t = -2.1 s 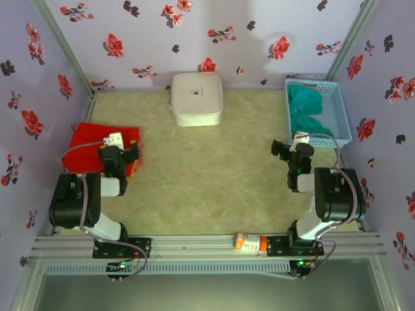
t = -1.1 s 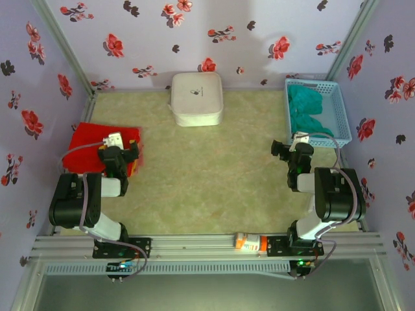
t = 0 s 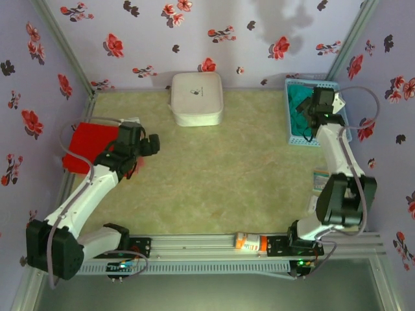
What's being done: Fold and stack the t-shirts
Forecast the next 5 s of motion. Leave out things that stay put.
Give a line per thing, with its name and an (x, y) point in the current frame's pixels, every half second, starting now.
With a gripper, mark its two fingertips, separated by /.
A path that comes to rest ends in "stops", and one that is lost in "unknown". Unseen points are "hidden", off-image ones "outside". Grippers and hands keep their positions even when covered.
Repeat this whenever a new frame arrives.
teal t-shirt: (306, 111) (306, 111) (303, 112) (303, 113) (303, 122) (270, 141) (205, 161) (210, 182) (211, 187) (211, 187) (212, 183)
robot's left gripper: (111, 138)/(135, 140) (124, 156)/(147, 159) (127, 158)/(150, 161) (137, 160)/(160, 162) (140, 159)/(162, 161) (140, 148)/(159, 151) (134, 149)/(155, 152) (133, 156)/(153, 159) (152, 171)/(167, 172) (166, 169)/(176, 170) (171, 169)/(171, 169)
robot's right gripper: (308, 107)/(325, 124) (300, 108)/(312, 122) (296, 121)/(298, 124) (308, 111)/(308, 111) (311, 103)/(311, 103) (273, 114)/(273, 114) (223, 139)/(224, 138) (246, 157)/(265, 158) (245, 182)/(262, 184) (245, 193)/(258, 196) (248, 193)/(256, 195)

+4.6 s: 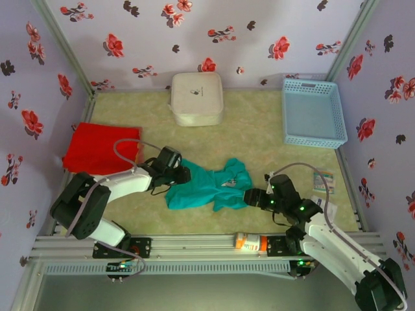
teal t-shirt: (211, 187) (212, 182) (213, 177) (213, 177) (214, 178) (215, 179) (215, 179) (214, 177) (209, 165) (207, 159) (209, 162)
robot's left gripper: (168, 169)/(175, 170) (171, 167)/(171, 167) (166, 157)/(167, 157) (162, 156)/(163, 156) (158, 165)/(168, 166) (161, 173)/(170, 174) (166, 170)/(170, 171) (164, 163)/(164, 163) (145, 131)/(145, 131) (133, 132)/(133, 132) (144, 141)/(144, 141)
robot's right gripper: (245, 195)/(258, 198) (250, 191)/(255, 193) (259, 183)/(259, 183) (259, 168)/(259, 168) (254, 171)/(254, 171) (254, 172)/(254, 172) (254, 172)/(254, 172) (258, 173)/(258, 173) (265, 149)/(265, 149) (263, 153)/(263, 153) (257, 148)/(257, 148)

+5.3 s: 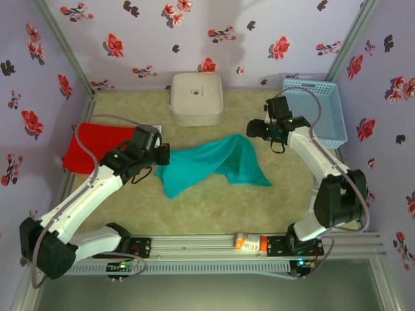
teal t-shirt: (211, 163) (207, 164) (206, 164) (205, 166) (207, 164) (217, 159) (215, 160) (208, 159) (202, 158) (199, 157) (197, 158)
robot's left gripper: (148, 144)/(148, 144) (147, 143)/(147, 143) (143, 148)/(145, 148) (135, 150)/(146, 151) (113, 162)/(132, 161) (123, 158)/(141, 155) (131, 156)/(146, 153) (141, 150)/(141, 149) (129, 126)/(129, 125) (128, 130)/(128, 130) (124, 116)/(124, 116)
robot's right gripper: (252, 130)/(268, 133) (247, 161)/(261, 165) (248, 163)/(256, 166) (254, 166)/(254, 166) (265, 146)/(265, 146) (269, 109)/(286, 115) (260, 139)/(280, 146) (265, 148)/(284, 157) (264, 173)/(277, 181) (248, 171)/(256, 175) (262, 166)/(262, 166)

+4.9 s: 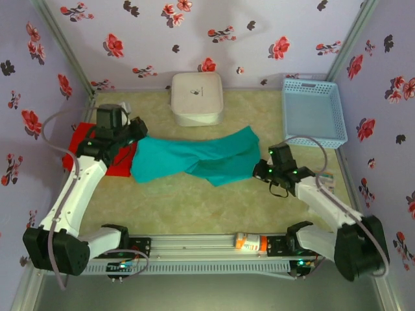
teal t-shirt: (197, 157) (198, 161) (201, 158) (204, 155) (207, 152) (207, 152) (210, 152) (211, 148) (207, 140) (204, 140) (202, 141)
robot's left gripper: (125, 126)/(125, 126) (136, 96)/(136, 96) (133, 117)/(147, 118) (124, 162)/(139, 162) (133, 181)/(146, 180) (140, 175)/(151, 175) (145, 170)/(145, 170) (134, 148)/(134, 148) (136, 128)/(146, 128) (138, 162)/(148, 162) (129, 173)/(140, 171)
robot's right gripper: (256, 170)/(256, 170) (267, 175)/(267, 175) (269, 174)/(269, 174) (272, 135)/(276, 139) (268, 156)/(282, 168) (261, 160)/(271, 169) (265, 163)/(265, 163) (272, 149)/(272, 149) (263, 136)/(275, 148) (249, 150)/(264, 158) (212, 152)/(225, 158)

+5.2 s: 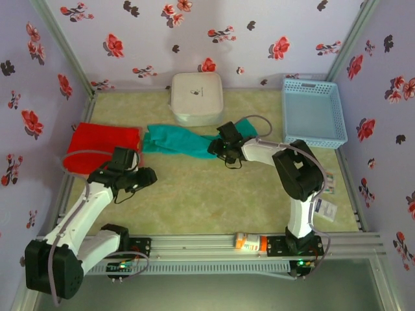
teal t-shirt: (202, 141) (203, 141) (211, 160) (217, 162) (217, 161) (217, 161) (215, 160) (203, 152) (193, 141) (207, 164) (213, 186)
robot's left gripper: (127, 178)/(138, 177) (126, 179)/(137, 177) (127, 176)/(137, 175) (134, 172)/(144, 171) (146, 159)/(156, 158) (151, 156)/(160, 155) (156, 151)/(157, 151) (154, 131)/(155, 131) (143, 107)/(143, 107) (131, 161)/(131, 161) (120, 202)/(127, 199)
robot's right gripper: (212, 149)/(222, 154) (217, 153)/(217, 153) (217, 156)/(217, 156) (219, 143)/(230, 150) (240, 158)/(256, 165) (251, 189)/(266, 193) (252, 190)/(260, 193) (257, 170)/(257, 170) (269, 133)/(269, 133) (279, 171)/(279, 171) (284, 182)/(291, 186)

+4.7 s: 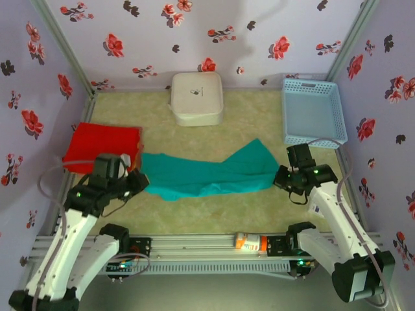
teal t-shirt: (213, 174) (213, 191) (213, 191) (214, 190) (217, 187) (227, 175) (227, 175) (227, 175) (228, 176) stops
robot's left gripper: (130, 178)/(130, 178) (118, 206)/(128, 203) (127, 179)/(138, 177) (125, 176)/(137, 175) (125, 176)/(136, 175) (127, 158)/(138, 157) (130, 148)/(143, 147) (150, 151)/(161, 151) (162, 150)/(162, 150) (188, 165)/(188, 165) (185, 164)/(197, 171)
robot's right gripper: (280, 180)/(281, 181) (282, 177)/(297, 186) (260, 157)/(278, 164) (244, 149)/(256, 152) (258, 136)/(258, 136) (265, 115)/(276, 123) (251, 136)/(268, 145) (253, 170)/(269, 178) (254, 167)/(269, 177) stops

